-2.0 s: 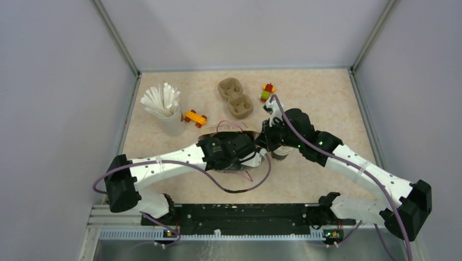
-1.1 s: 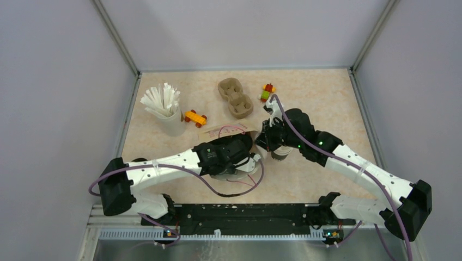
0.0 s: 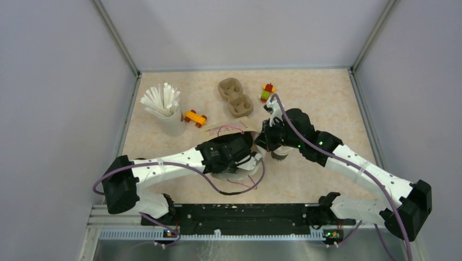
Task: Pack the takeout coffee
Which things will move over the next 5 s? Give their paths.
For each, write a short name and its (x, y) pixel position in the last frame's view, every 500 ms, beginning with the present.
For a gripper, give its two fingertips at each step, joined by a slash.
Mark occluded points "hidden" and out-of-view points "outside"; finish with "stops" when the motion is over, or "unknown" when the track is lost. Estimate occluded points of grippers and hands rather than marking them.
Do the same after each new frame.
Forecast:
robot's left gripper: (219, 136)/(217, 157) (219, 135)/(217, 153) (219, 134)/(216, 155) (218, 134)/(216, 156) (217, 135)/(215, 155) (217, 136)/(215, 156) (219, 137)/(218, 151) (217, 147)/(217, 147) (218, 148)/(218, 150) (212, 154)/(212, 155) (211, 151)/(211, 151)

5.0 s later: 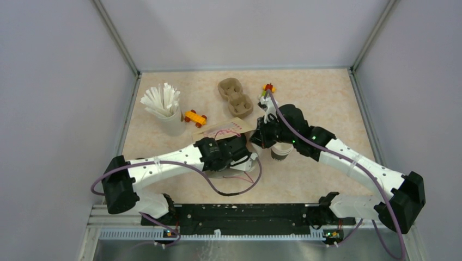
paper bag with pink handles: (227, 147) (227, 147) (227, 147) (227, 146) (227, 145) (227, 142) (227, 140) (228, 137) (231, 135) stops
robot's left gripper: (211, 151)/(211, 151) (210, 150)/(210, 151) (211, 150)/(211, 151) (216, 140)/(215, 145) (215, 136)/(215, 141) (215, 138)/(215, 144) (222, 125)/(225, 133) (215, 93)/(223, 101) (214, 80)/(227, 89) (205, 78)/(224, 89) (184, 71)/(212, 78)
robot's right gripper: (250, 139)/(250, 139) (250, 139)/(250, 139) (250, 139)/(250, 139) (249, 140)/(250, 140) (250, 137)/(250, 137) (250, 138)/(250, 138) (248, 136)/(248, 136) (250, 132)/(251, 132) (255, 134)/(256, 134) (249, 122)/(263, 122) (254, 107)/(277, 105)

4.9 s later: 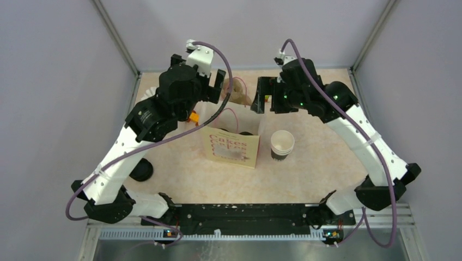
white wrapped straw: hidden (161, 106) (161, 106) (161, 106) (161, 106) (161, 106) (158, 106) (158, 104) (186, 85) (215, 97) (243, 110)
robot's left gripper: (189, 72)/(216, 81) (137, 89)/(156, 82) (143, 104)/(151, 98) (149, 105)/(155, 100) (152, 104)/(154, 102) (151, 101)/(151, 101) (141, 83)/(141, 83) (141, 71)/(141, 71) (168, 66)/(168, 66) (193, 71)/(193, 71) (248, 92)/(248, 92)
robot's right gripper: (252, 107)/(275, 106) (268, 119)/(289, 114) (272, 126)/(291, 119) (271, 129)/(290, 120) (271, 129)/(290, 120) (269, 129)/(288, 121) (266, 129)/(285, 122) (265, 123)/(284, 117) (264, 118)/(284, 113) (265, 116)/(285, 111) (268, 115)/(289, 111)

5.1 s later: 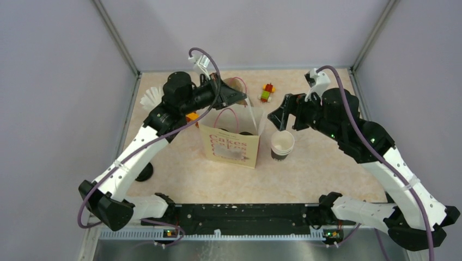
white wrapped straw: (250, 114) (249, 118) (247, 123) stops
white wrapped straw: (164, 105) (164, 105) (164, 105) (164, 105) (164, 105) (162, 105) (159, 101) (179, 79) (206, 72) (222, 88) (235, 110)
robot's left gripper: (245, 95)/(246, 95) (197, 78)/(219, 74) (157, 105)/(172, 101) (151, 106)/(157, 103) (153, 105)/(158, 103) (158, 104)/(158, 104) (150, 73)/(150, 73) (155, 59)/(155, 59) (179, 53)/(179, 53) (187, 73)/(187, 73) (209, 92)/(209, 92)
robot's right gripper: (269, 114)/(290, 110) (269, 115)/(290, 110) (268, 119)/(289, 115) (274, 122)/(294, 116) (273, 122)/(294, 116) (273, 122)/(294, 116) (270, 119)/(291, 114) (266, 116)/(287, 110) (264, 114)/(285, 108) (280, 108)/(303, 102) (281, 108)/(305, 102)

